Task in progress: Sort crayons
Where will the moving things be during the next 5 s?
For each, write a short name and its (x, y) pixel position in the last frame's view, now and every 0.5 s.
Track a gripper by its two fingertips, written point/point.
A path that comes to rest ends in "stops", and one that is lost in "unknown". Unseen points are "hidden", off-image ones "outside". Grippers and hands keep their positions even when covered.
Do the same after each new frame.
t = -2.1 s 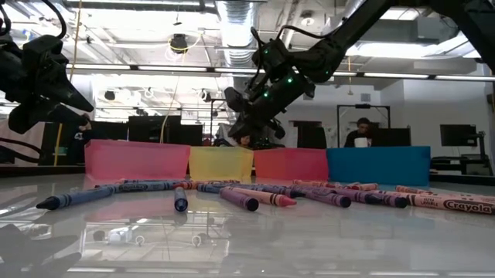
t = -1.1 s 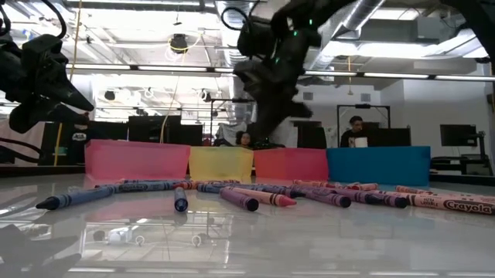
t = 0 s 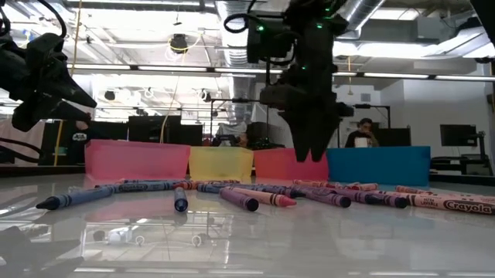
red crayon: (316, 185) (316, 185) (310, 181) (303, 177) (296, 173) (229, 122) (221, 128) (220, 143) hidden hidden hidden
robot's right gripper: (301, 162)/(314, 163) (309, 187)/(324, 186) (307, 186)/(320, 187) (317, 186)/(321, 186) (288, 174)/(288, 174) (216, 109)/(216, 109) (223, 128)/(223, 128) (221, 147)/(222, 147) (220, 148)/(223, 149) (195, 125)/(197, 127) (195, 124)/(195, 128)

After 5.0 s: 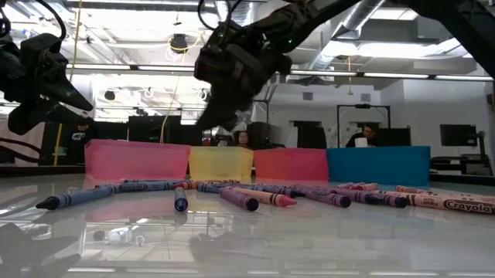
red crayon: (213, 182) (213, 182) (213, 182) (213, 182) (213, 182) (213, 182) (213, 182) (212, 182) (206, 178) (209, 162) (215, 132)
robot's right gripper: (195, 124)/(195, 128) (216, 145)/(214, 147) (230, 158)/(220, 158) (234, 173)/(224, 170) (236, 181)/(226, 177) (235, 181)/(228, 178) (241, 199)/(234, 196) (235, 192)/(235, 192) (236, 183)/(236, 183) (232, 162)/(232, 162) (237, 130)/(237, 130)

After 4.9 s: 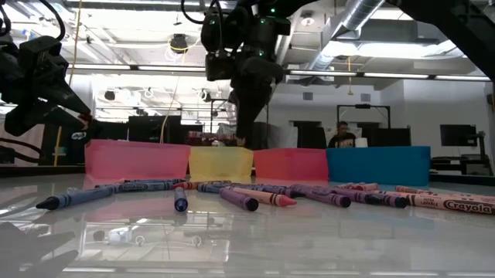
red crayon: (215, 136) (216, 116) (219, 134) (220, 147) hidden hidden hidden hidden hidden hidden hidden
robot's left gripper: (86, 123)/(90, 110) (87, 123)/(91, 110) (88, 122)/(93, 109) (88, 122)/(93, 109) (88, 122)/(93, 109) (88, 120)/(93, 107) (80, 120)/(84, 104) (67, 95)/(63, 74) (66, 20)/outside (92, 15)/outside (102, 28)/(99, 4)
robot's right gripper: (239, 136)/(239, 136) (232, 119)/(232, 119) (228, 139)/(228, 139) (232, 146)/(232, 146) (221, 125)/(226, 125) (217, 65)/(221, 68) (231, 6)/(233, 10) outside outside outside outside

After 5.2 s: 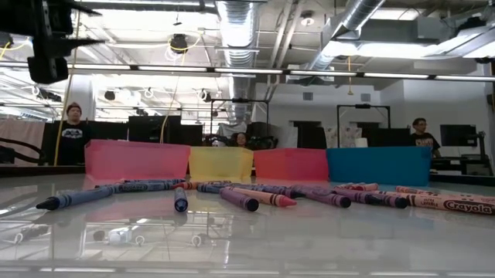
robot's left gripper: (103, 39)/(101, 16) (102, 36)/(98, 13) (101, 21)/outside (99, 47)/(94, 24) (102, 30)/(94, 7) (107, 38)/(104, 16) (108, 42)/(106, 22) (109, 45)/(108, 25) (107, 48)/(105, 27) (107, 64)/(108, 46) (105, 66)/(105, 47)
robot's right gripper: outside outside outside outside outside outside outside (357, 73)/(357, 82) (348, 123)/(345, 127) (348, 163)/(337, 162) (345, 188)/(330, 184)

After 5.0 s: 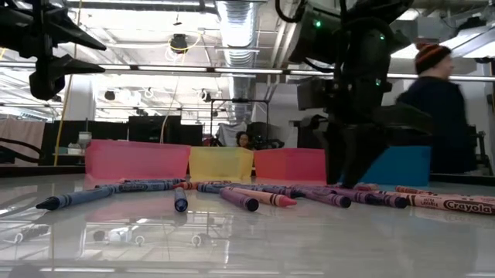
pinkish-red crayon: (354, 188) (328, 176) (286, 147) (241, 104) (230, 95) (223, 107) (219, 129) (221, 132) (224, 136) (220, 143) hidden
red crayon: (353, 186) (378, 187) (394, 188) stops
robot's left gripper: (105, 66)/(105, 47) (103, 68)/(103, 49) (102, 68)/(102, 48) (102, 68)/(103, 48) (104, 69)/(104, 50) (101, 67)/(101, 48) (97, 72)/(97, 53) (97, 73)/(96, 55) (97, 74)/(97, 56) stops
robot's right gripper: (345, 188)/(330, 184) (344, 192)/(340, 190) (280, 140)/(280, 140) (233, 103)/(233, 103) (235, 90)/(236, 90) (222, 107)/(222, 107) (219, 127)/(219, 128) (225, 134)/(225, 134) (226, 134)/(226, 134) (223, 146)/(223, 146) (221, 151)/(222, 151)

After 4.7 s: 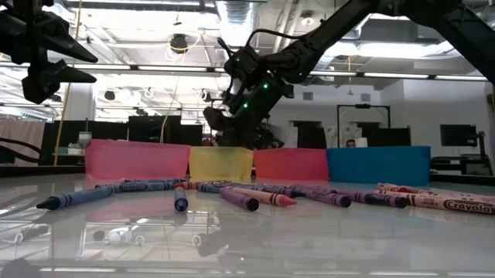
red crayon: (394, 188) (394, 188) (394, 188) (394, 188) (394, 188) (394, 188) (394, 188) (394, 188) (396, 188) (397, 189) (384, 168)
red-orange crayon: (416, 191) (416, 191) (416, 191) (416, 191) (416, 191) (416, 191) (416, 191) (416, 191) (414, 190) (413, 190) (398, 167)
robot's right gripper: (221, 151)/(221, 151) (219, 151)/(222, 152) (214, 128)/(218, 131) (273, 119)/(278, 120) (345, 78)/(350, 80) (450, 90)/(461, 90) (441, 150)/(453, 151) (417, 188)/(431, 188) (420, 211)/(430, 211) (423, 206)/(424, 206) (387, 152)/(387, 152)

